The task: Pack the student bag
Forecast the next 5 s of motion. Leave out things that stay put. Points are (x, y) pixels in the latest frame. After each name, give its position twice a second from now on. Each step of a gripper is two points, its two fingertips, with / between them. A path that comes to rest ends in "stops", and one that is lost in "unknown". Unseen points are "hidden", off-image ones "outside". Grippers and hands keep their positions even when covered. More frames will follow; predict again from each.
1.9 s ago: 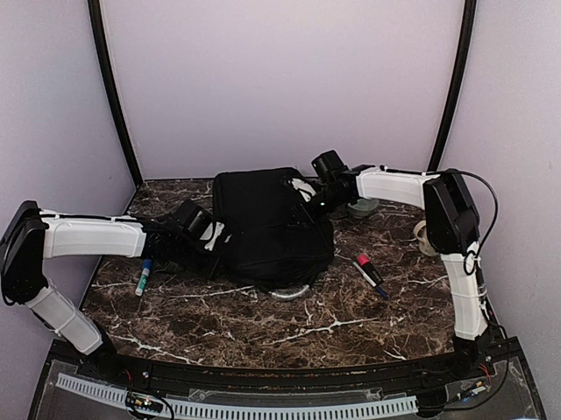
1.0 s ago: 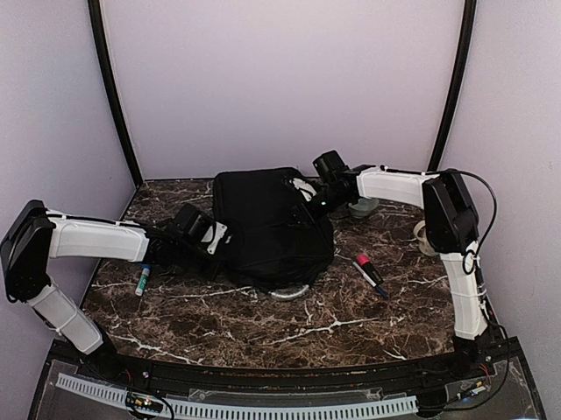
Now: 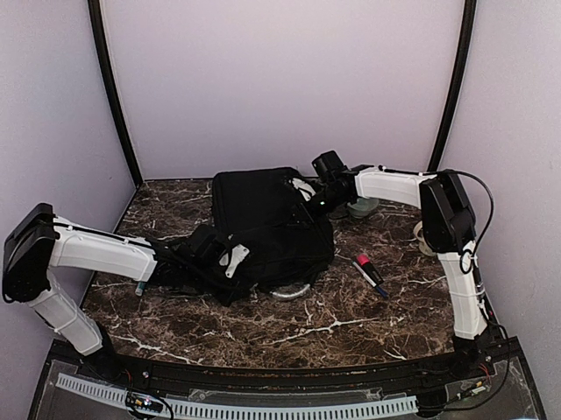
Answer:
black backpack: (271, 230) (269, 230) (268, 229) (267, 229) (265, 227) (262, 223) (263, 222) stops
left gripper: (235, 302)/(245, 293) (259, 297)/(269, 289) (278, 287)/(284, 280) (282, 287)/(288, 279) (288, 283)/(294, 275) (303, 274)/(307, 266) (304, 269)/(308, 261) (304, 264)/(309, 256) (304, 258)/(308, 250) (301, 250)/(305, 244) (301, 248)/(304, 243)
right gripper: (292, 221)/(297, 225) (297, 220)/(303, 223) (307, 217)/(312, 221) (330, 242)/(336, 247) (328, 246)/(334, 251) (328, 235)/(335, 241) (339, 236)/(348, 245) (337, 241)/(346, 249) (330, 247)/(339, 254) (316, 254)/(324, 261) (314, 256)/(322, 263)

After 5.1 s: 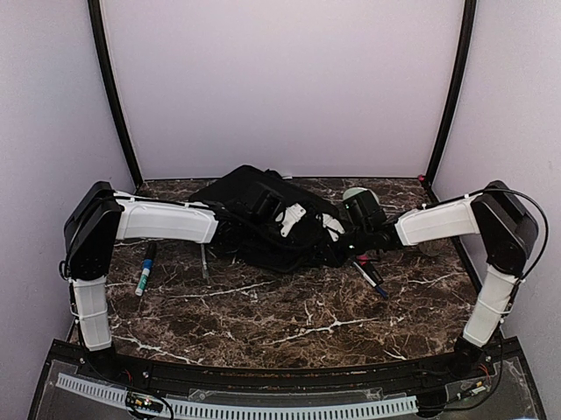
black backpack: (265, 219) (265, 219) (266, 220) (266, 225) (264, 230) (263, 231) (261, 233) (260, 235) (260, 235) (258, 237) (254, 241)
left gripper: (301, 248)/(304, 242) (301, 248)/(304, 242) (304, 251)/(308, 246) (291, 267)/(295, 261) (275, 275)/(279, 269) (282, 284)/(286, 277) (269, 287)/(274, 281) (272, 285)/(278, 278) (302, 276)/(307, 269) (292, 284)/(298, 277) (271, 292)/(277, 286)
right gripper: (313, 256)/(321, 263) (316, 254)/(323, 260) (330, 249)/(336, 254) (324, 260)/(330, 265) (307, 273)/(314, 278) (305, 274)/(311, 279) (309, 273)/(315, 278) (312, 273)/(318, 278) (312, 273)/(318, 278) (314, 271)/(321, 276) (320, 260)/(329, 265)

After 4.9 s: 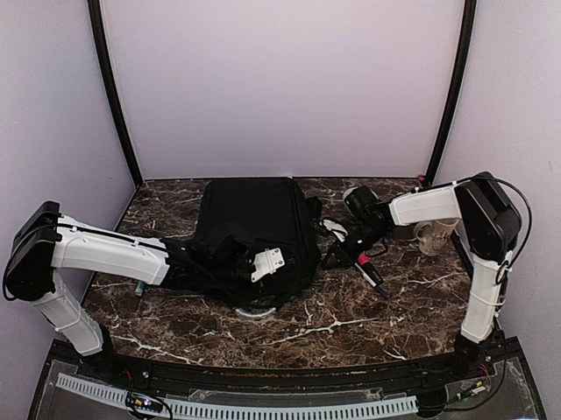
black backpack: (254, 241) (254, 240) (259, 239) (265, 237) stops
left gripper: (271, 291)/(276, 285) (276, 293)/(281, 287) (292, 290)/(297, 283) (315, 284)/(319, 275) (316, 246)/(322, 235) (252, 220)/(263, 202) (242, 231)/(254, 213) (247, 242)/(261, 225) (260, 249)/(274, 236) (267, 250)/(278, 241) (265, 243)/(268, 240)
right gripper: (321, 263)/(330, 269) (321, 249)/(329, 254) (337, 239)/(346, 245) (354, 233)/(364, 239) (354, 214)/(371, 223) (363, 201)/(385, 216) (360, 219)/(382, 232) (358, 239)/(380, 250) (354, 246)/(376, 255) stops

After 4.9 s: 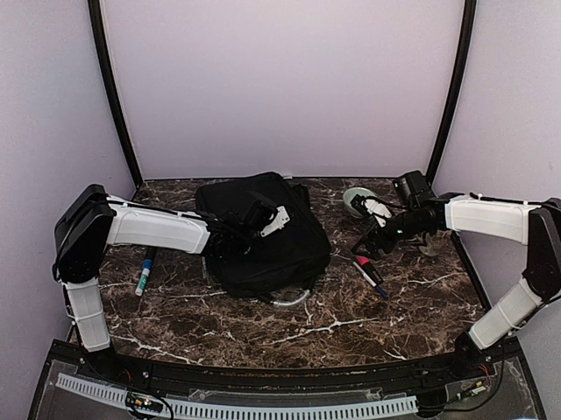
black highlighter with pink cap: (369, 269) (369, 269) (369, 269) (369, 269) (369, 269) (369, 269) (369, 269) (371, 266) (373, 264) (373, 264) (364, 236)
left gripper: (265, 245)/(268, 241) (263, 230)/(266, 227) (261, 229)/(264, 225) (259, 227)/(262, 223) (259, 226)/(261, 222) (259, 226)/(261, 222) (259, 227)/(262, 223) stops
right gripper: (352, 250)/(375, 258) (340, 225)/(361, 232) (308, 232)/(324, 236) (301, 230)/(314, 233) (345, 245)/(361, 248) (364, 267)/(379, 280) (367, 270)/(379, 280) (370, 267)/(379, 275) (371, 264)/(379, 270) (371, 264)/(379, 270) (366, 242)/(372, 246)

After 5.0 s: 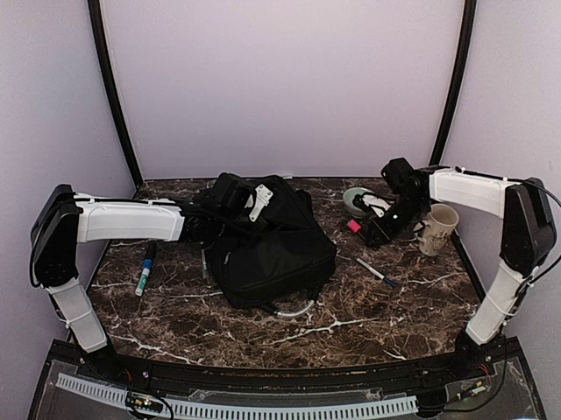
black highlighter with pink cap: (363, 234) (302, 235) (292, 240) hidden hidden (292, 241) hidden hidden hidden hidden hidden
left gripper: (263, 229)/(266, 226) (263, 231)/(266, 227) (263, 234)/(266, 231) (265, 240)/(268, 236) (269, 243)/(272, 240) stops
right gripper: (366, 240)/(372, 244) (311, 244)/(316, 248) (297, 246)/(303, 250) (284, 236)/(291, 242) (293, 240)/(304, 246) (309, 243)/(320, 250) (293, 239)/(301, 246) (286, 235)/(292, 240) (298, 230)/(306, 235) (334, 234)/(346, 239) (371, 261)/(382, 271)

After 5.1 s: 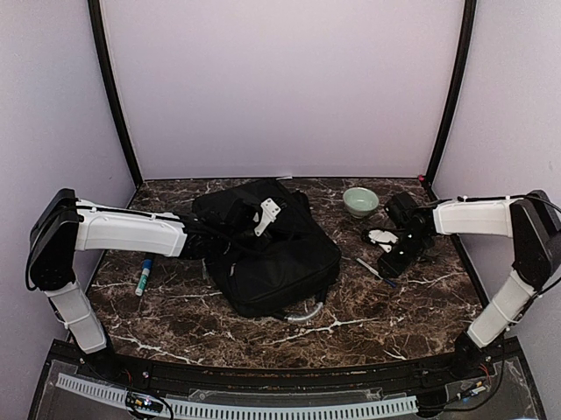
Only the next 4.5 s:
white pen with blue cap: (376, 273) (377, 272) (374, 266) (353, 245) (332, 253) (310, 258) (298, 249) (299, 244) (303, 243) hidden
right gripper: (379, 267)/(390, 278) (379, 271)/(388, 280) (378, 268)/(383, 274) (357, 249)/(362, 253) (336, 258)/(340, 262) (314, 261)/(319, 265) (302, 252)/(306, 255) (307, 247)/(314, 252) (316, 246)/(327, 252) (303, 242)/(312, 248)

